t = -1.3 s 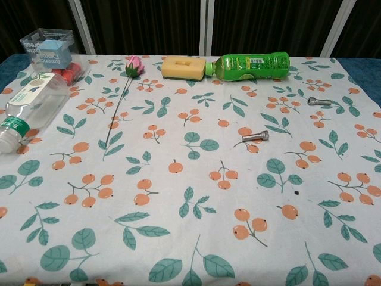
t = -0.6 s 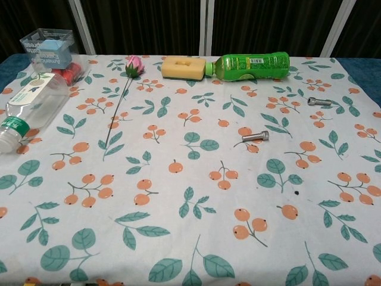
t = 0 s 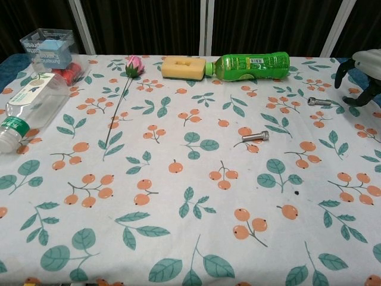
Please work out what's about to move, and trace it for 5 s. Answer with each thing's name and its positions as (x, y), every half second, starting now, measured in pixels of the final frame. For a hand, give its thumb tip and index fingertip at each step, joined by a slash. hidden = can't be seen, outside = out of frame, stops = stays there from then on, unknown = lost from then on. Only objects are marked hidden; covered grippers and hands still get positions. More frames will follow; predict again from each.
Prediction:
silver socket-head bolt: (319, 102) (319, 102) (319, 102) (321, 99) (321, 92) (315, 92) (313, 93) (313, 93) (313, 93) hidden (313, 93)
robot hand: (344, 99)/(337, 86) (334, 104)/(328, 94) (327, 106)/(322, 99) (329, 100)/(324, 95) (330, 88)/(324, 84) (322, 86)/(316, 83) (318, 88)/(312, 85) (320, 88)/(312, 83) (324, 89)/(310, 75) (285, 107)/(271, 93) (253, 134)/(242, 123)

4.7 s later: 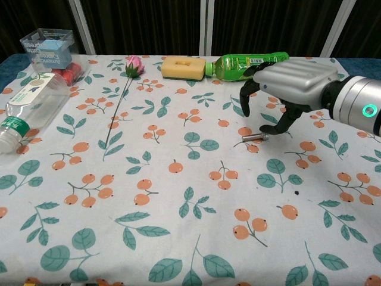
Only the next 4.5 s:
silver socket-head bolt: (256, 136) (256, 136) (256, 136) (255, 131) (262, 127) stops
robot hand: (261, 128)/(247, 115) (246, 140)/(237, 129) (249, 142)/(241, 136) (251, 136)/(243, 132) (261, 127)/(254, 123) (266, 122)/(260, 118) (268, 122)/(261, 117) (267, 122)/(260, 118) (268, 121)/(260, 113) (276, 105)/(264, 91)

